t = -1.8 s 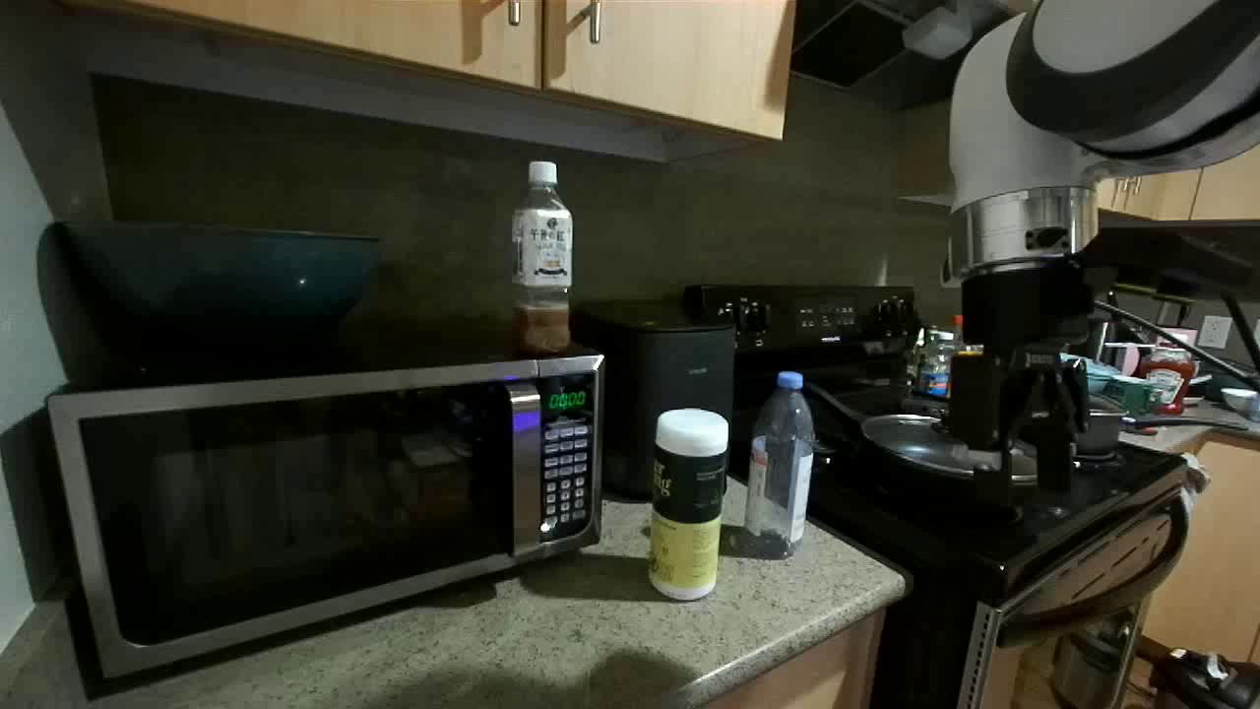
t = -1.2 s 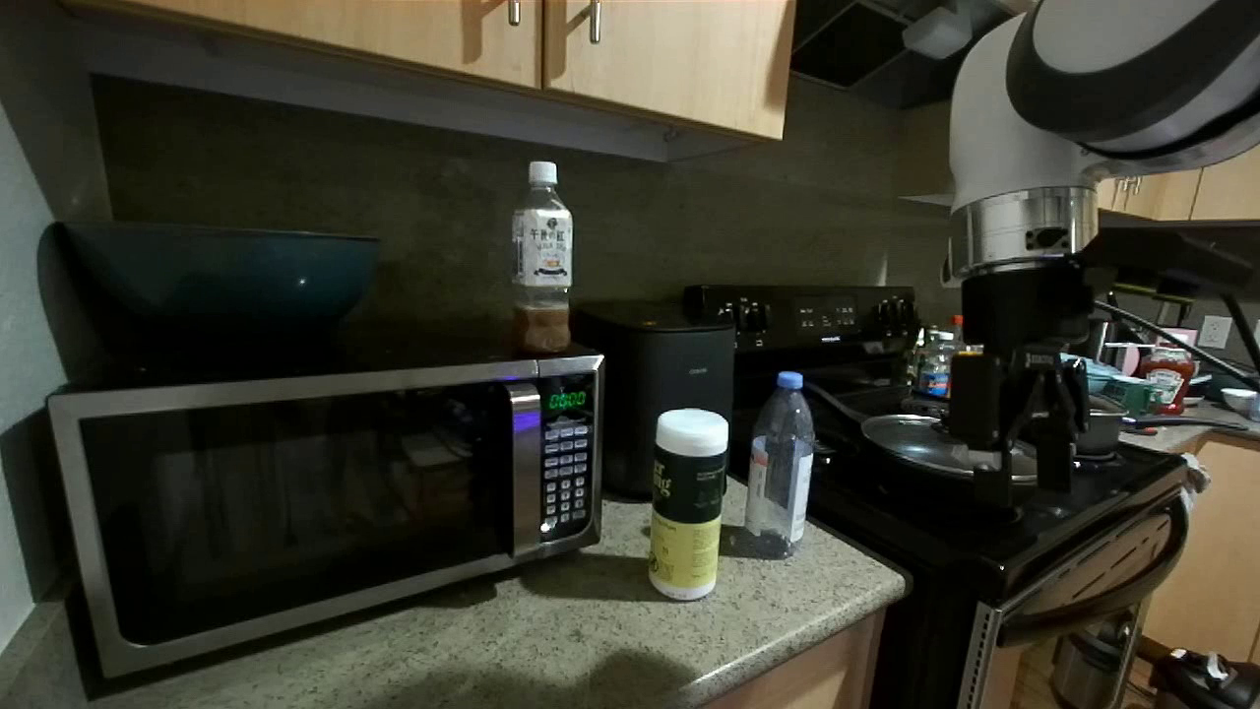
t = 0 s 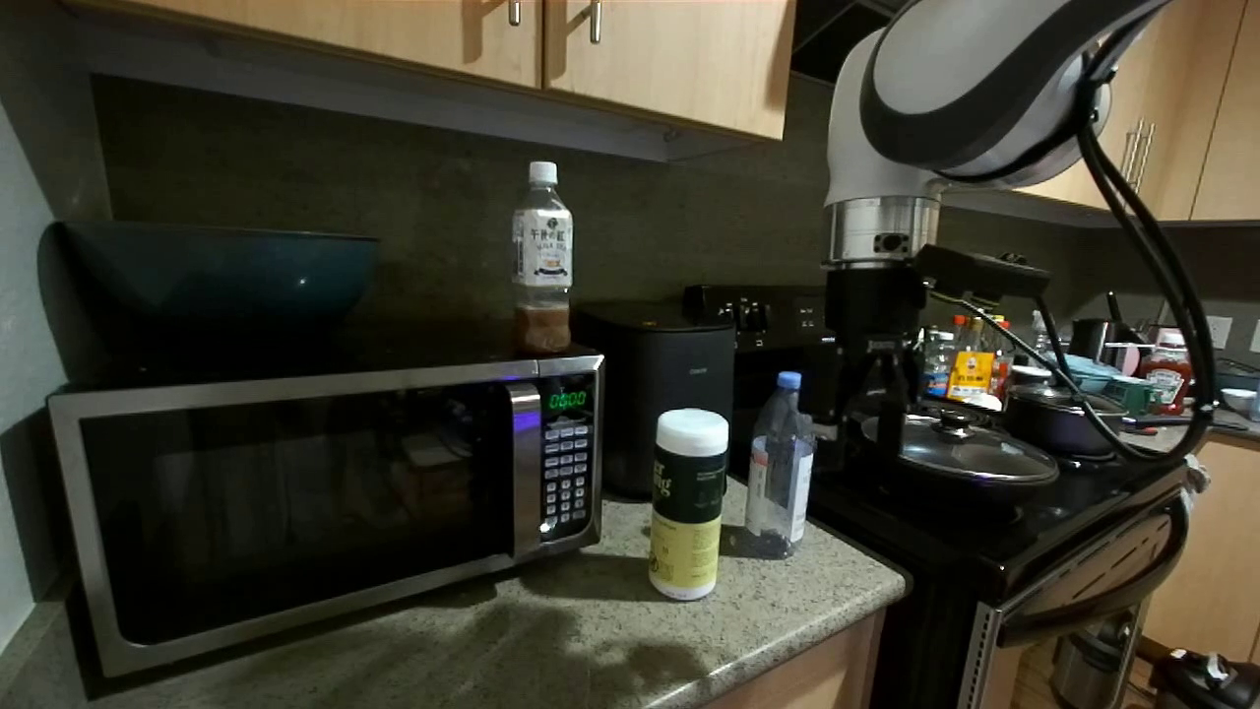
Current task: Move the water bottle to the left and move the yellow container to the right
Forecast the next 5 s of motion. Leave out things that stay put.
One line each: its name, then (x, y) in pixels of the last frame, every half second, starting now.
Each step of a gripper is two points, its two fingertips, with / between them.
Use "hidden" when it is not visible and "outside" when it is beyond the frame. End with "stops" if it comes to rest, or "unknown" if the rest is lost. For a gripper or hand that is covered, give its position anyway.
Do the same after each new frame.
black robot gripper: (827, 473)/(888, 459) (750, 452)/(821, 442) (683, 433)/(763, 427) (690, 433)/(770, 427) (744, 421)/(827, 418) (804, 403)/(897, 402) (841, 400)/(937, 400) (838, 401)/(922, 398) (825, 401)/(904, 395) (814, 394)/(891, 390) (791, 382)/(850, 376)

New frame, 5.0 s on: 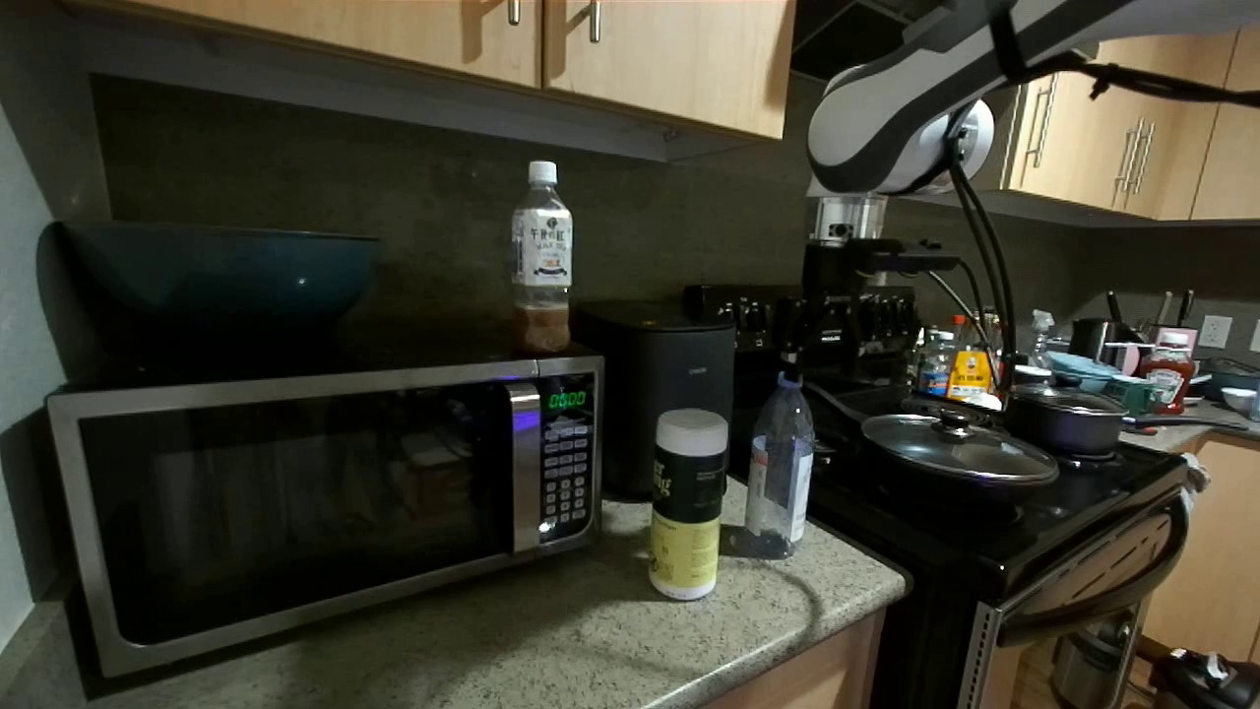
clear water bottle with blue cap: (780, 469) (780, 469) (780, 469) (780, 469) (780, 469) (780, 469) (774, 455) (766, 438) (759, 415) (753, 351) (745, 288)
black robot gripper: (791, 382)/(850, 376) (779, 378)/(832, 374) (786, 390)/(827, 380) (793, 400)/(823, 384) (785, 400)/(816, 386) (776, 393)/(805, 384) (770, 381)/(799, 373) (766, 368)/(793, 359) (760, 348)/(786, 338) (748, 281)/(776, 273) (737, 213)/(767, 206)

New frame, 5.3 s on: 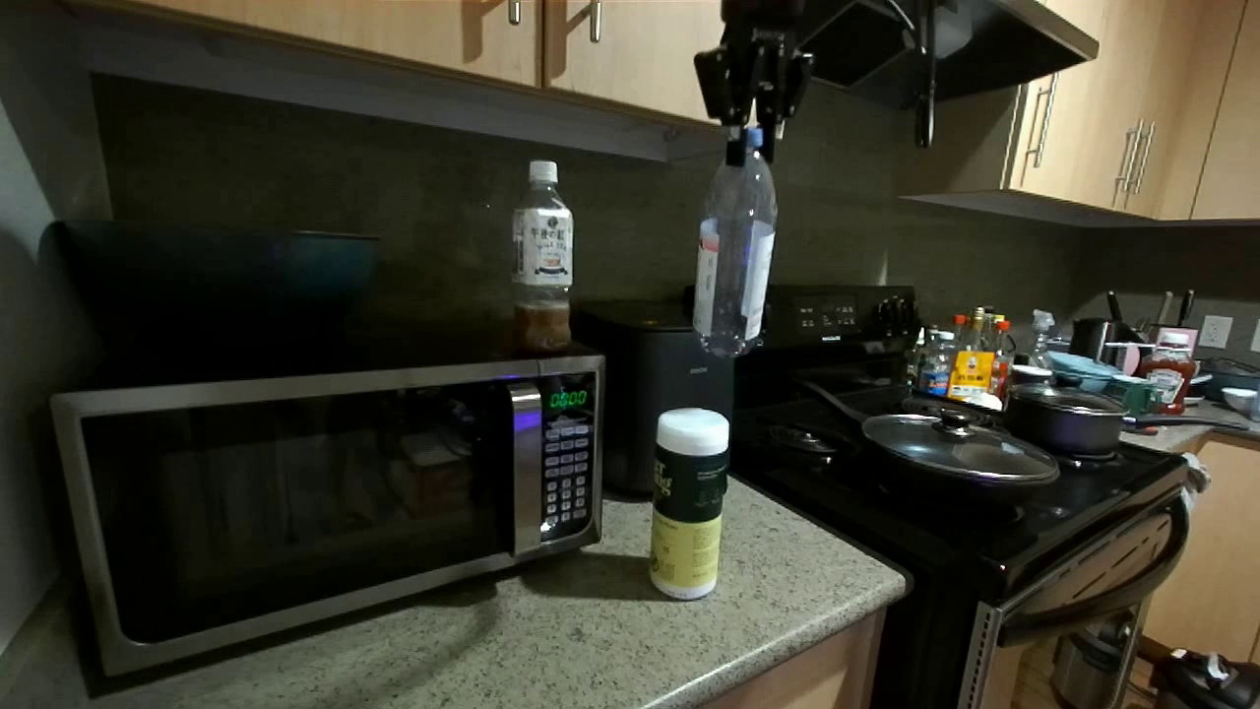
clear water bottle with blue cap: (736, 248) (754, 217) (695, 244) (641, 292) (630, 350) (627, 368) (596, 410) (558, 471) (560, 496) (559, 518) (541, 547)
black robot gripper: (734, 165)/(766, 160) (772, 124)/(803, 126) (711, 146)/(744, 150) (642, 185)/(675, 186) (623, 246)/(653, 242) (617, 269)/(646, 263) (586, 312)/(616, 305) (546, 372)/(577, 363) (547, 404)/(580, 392) (547, 431)/(581, 416) (530, 429)/(596, 410)

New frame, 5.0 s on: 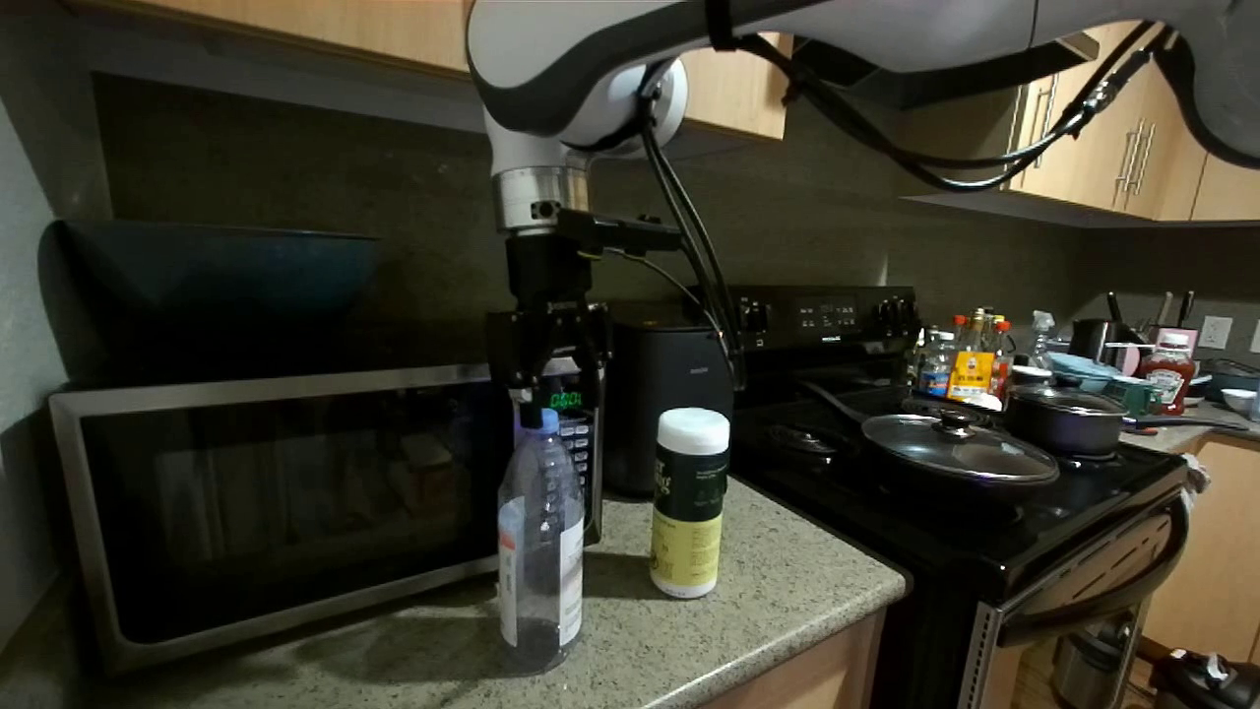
black robot gripper: (530, 429)/(596, 410) (567, 392)/(637, 373) (610, 343)/(691, 321) (622, 343)/(701, 321) (654, 380)/(730, 356) (683, 434)/(768, 404) (685, 441)/(769, 410) (696, 457)/(766, 424) (716, 460)/(776, 429) (707, 457)/(765, 425) (696, 452)/(751, 422)

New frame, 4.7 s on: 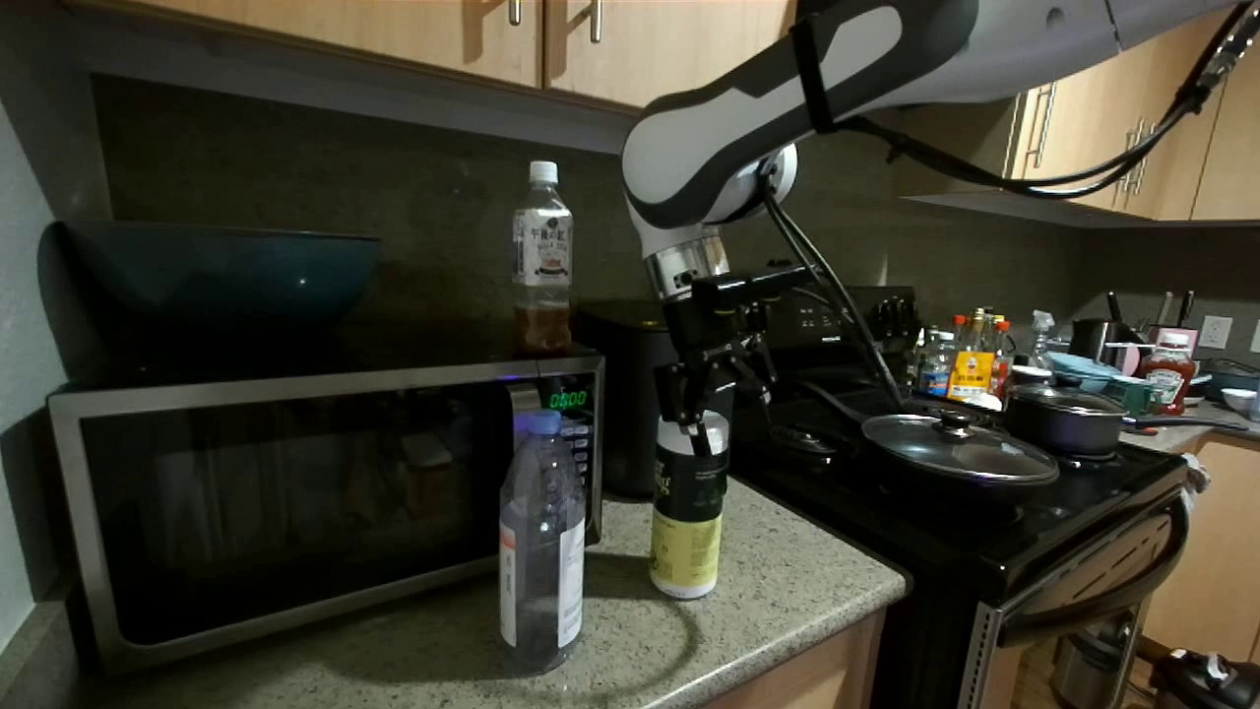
yellow and green wipes container: (687, 504) (687, 504) (687, 504) (687, 504) (692, 501) (726, 498) (780, 499) (795, 500) (788, 492) (792, 486) (795, 481)
black robot gripper: (703, 455)/(760, 423) (693, 450)/(747, 422) (688, 450)/(734, 422) (685, 451)/(724, 423) (690, 450)/(726, 422) (716, 449)/(757, 420) (762, 449)/(812, 422) (777, 448)/(831, 423) (768, 441)/(826, 421) (771, 436)/(830, 419) (774, 432)/(834, 417)

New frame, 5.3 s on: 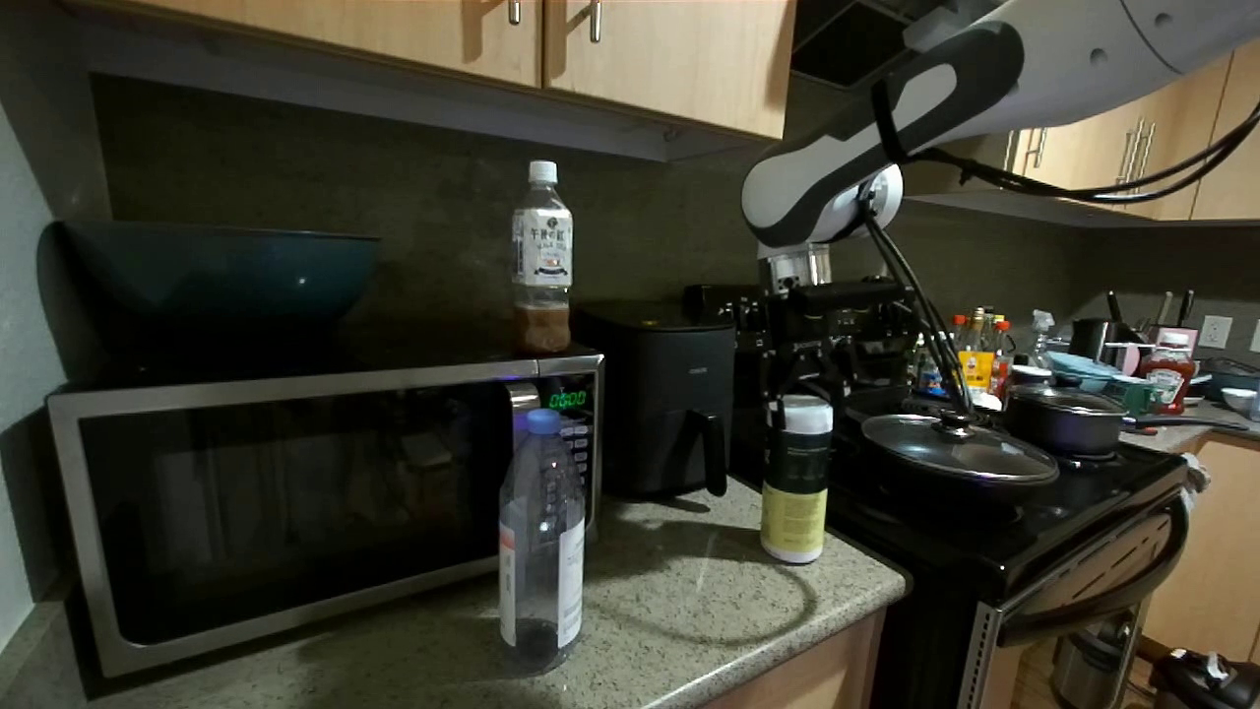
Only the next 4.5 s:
black robot gripper: (776, 429)/(837, 416) (781, 422)/(857, 403) (783, 394)/(862, 374) (750, 379)/(821, 356) (711, 366)/(774, 339) (698, 367)/(757, 343) (628, 367)/(687, 338) (600, 368)/(658, 338) (543, 384)/(613, 365) (475, 403)/(562, 397)

